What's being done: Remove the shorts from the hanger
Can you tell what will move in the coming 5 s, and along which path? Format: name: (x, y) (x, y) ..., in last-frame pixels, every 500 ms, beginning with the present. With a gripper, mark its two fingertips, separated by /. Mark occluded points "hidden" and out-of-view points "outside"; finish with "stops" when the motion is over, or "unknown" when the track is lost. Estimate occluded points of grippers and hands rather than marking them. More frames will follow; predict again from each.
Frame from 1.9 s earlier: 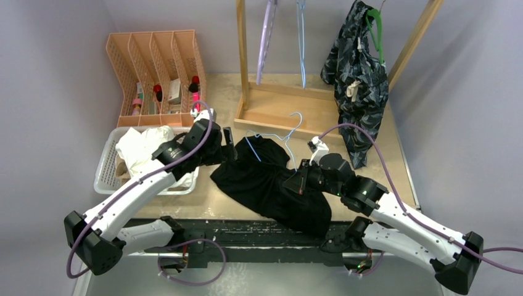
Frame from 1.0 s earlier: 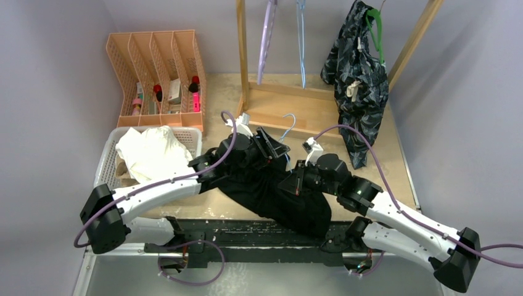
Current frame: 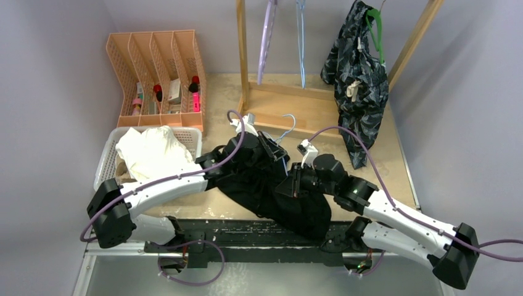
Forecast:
black shorts: (270, 187) (271, 188) (271, 189) (272, 189) (262, 169) (261, 171) (261, 174) stops
light blue wire hanger: (270, 154) (254, 151) (238, 147) (214, 142) (183, 142) (194, 147) (212, 154) (227, 159) (233, 159) (236, 159) (241, 160)
robot's left gripper: (284, 152)/(284, 152) (264, 148)/(264, 148) (250, 143)/(250, 143) (228, 138)/(228, 138) (202, 138)/(202, 138) (203, 139)/(203, 139) (225, 143)/(225, 143) (238, 150)/(238, 150) (243, 150)/(243, 150) (248, 149)/(248, 149) (246, 153)/(250, 144)
robot's right gripper: (276, 189)/(278, 189) (278, 194)/(282, 193) (277, 200)/(279, 200) (278, 187)/(280, 187) (249, 131)/(251, 130) (271, 176)/(273, 176) (283, 182)/(294, 180) (272, 194)/(282, 189) (268, 195)/(276, 188) (265, 196)/(269, 192) (271, 194)/(271, 194)

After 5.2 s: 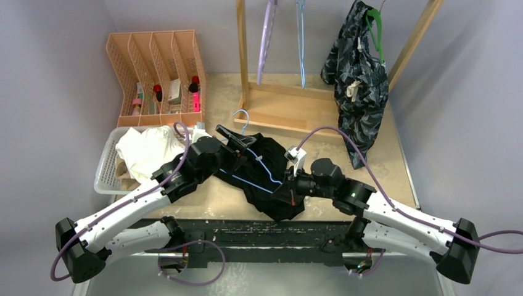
light blue wire hanger: (244, 160) (264, 151) (291, 136) (302, 131) (308, 121) (312, 105) (317, 92) (327, 82) (334, 56) (329, 40) (322, 39)
robot's left gripper: (246, 156)/(254, 140) (257, 151)/(270, 137) (250, 150)/(265, 137) (233, 150)/(252, 138) (208, 144)/(232, 133) (203, 150)/(226, 139) (207, 153)/(230, 143) (205, 152)/(229, 141) (204, 150)/(227, 138) (205, 152)/(228, 140) (208, 154)/(231, 143)
robot's right gripper: (271, 195)/(271, 195) (284, 193)/(284, 193) (298, 181)/(298, 181) (305, 173)/(305, 173) (309, 164)/(309, 164) (317, 150)/(317, 150) (324, 141)/(324, 141) (334, 126)/(334, 126) (338, 101)/(338, 101) (337, 87)/(337, 87) (333, 80)/(333, 80)

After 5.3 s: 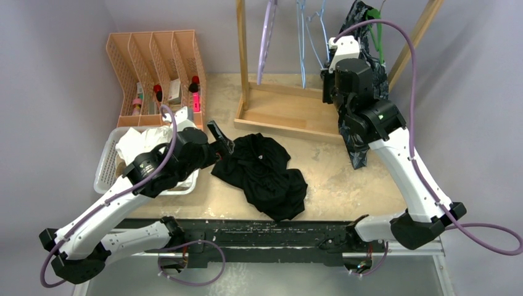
black shorts: (261, 176) (261, 176) (261, 176) (261, 176) (262, 176) (263, 176) (258, 178) (252, 184) (248, 191) (246, 185) (255, 189)
robot's left gripper: (210, 154)/(232, 143) (214, 155)/(237, 144) (217, 155)/(240, 144) (227, 161)/(248, 150) (235, 172)/(257, 163) (244, 187)/(265, 187) (247, 184)/(247, 184) (241, 162)/(242, 162) (241, 171)/(257, 177) (228, 173)/(251, 177) (241, 190)/(256, 191)
robot's right gripper: (328, 83)/(328, 83) (326, 86)/(327, 85) (317, 103)/(334, 101) (306, 159)/(319, 160) (290, 193)/(302, 193) (292, 189)/(303, 191) (294, 188)/(306, 191) (298, 185)/(309, 187) (302, 182)/(314, 186) (305, 185)/(317, 190) (296, 187)/(315, 194)

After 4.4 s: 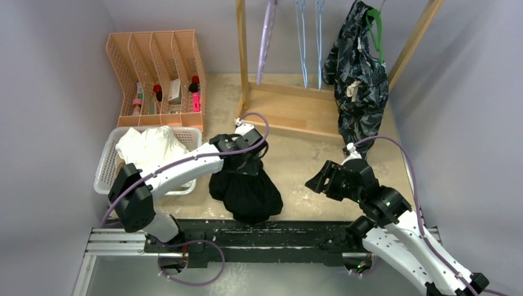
black shorts: (244, 185) (253, 188) (255, 189) (240, 162) (198, 121) (144, 116) (152, 161) (156, 166) (163, 164) stops
robot's left gripper: (226, 167)/(249, 171) (237, 189)/(256, 191) (248, 186)/(250, 187) (231, 150)/(234, 150) (187, 105)/(190, 104) (119, 100)/(122, 99) (144, 165)/(146, 163) (151, 174)/(152, 172) (149, 167)/(159, 151) (156, 148)/(162, 139) (175, 172)/(177, 168)

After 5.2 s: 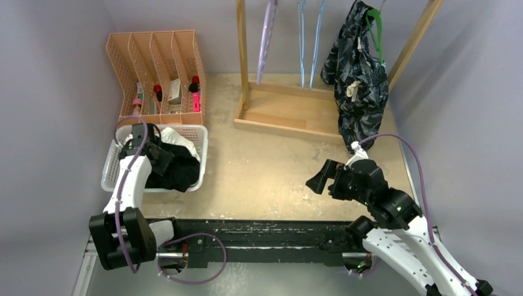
robot's left gripper: (167, 168)/(170, 163) (148, 169)/(152, 163) (133, 152)/(141, 134) (155, 145)/(167, 128) (185, 146)/(203, 135) (166, 147)/(189, 136) (168, 151)/(190, 141) stops
robot's right gripper: (307, 183)/(327, 188) (309, 181)/(329, 187) (320, 167)/(337, 171) (325, 141)/(348, 145) (359, 94)/(392, 104) (359, 85)/(393, 92) (370, 65)/(398, 72) (369, 66)/(392, 69) (371, 65)/(389, 66) (374, 68)/(382, 68) (376, 68)/(378, 69)

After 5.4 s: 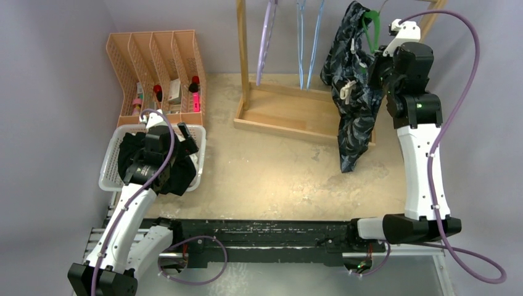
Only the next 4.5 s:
dark patterned shorts: (353, 86) (352, 83) (348, 88) (341, 101) (329, 121) (321, 131) (309, 137) (303, 142) (292, 147) (274, 154)
green hanger: (370, 34) (369, 31) (363, 38) (353, 64) (336, 105) (317, 127) (304, 136) (298, 141) (286, 143) (268, 140)
robot's right gripper: (370, 68)/(372, 68) (370, 64)/(371, 64) (366, 77)/(367, 78) (355, 106)/(357, 107) (339, 140)/(340, 140) (325, 161)/(326, 161) (317, 166)/(317, 166) (315, 172)/(316, 171) (306, 180)/(307, 180) (292, 174)/(293, 173)

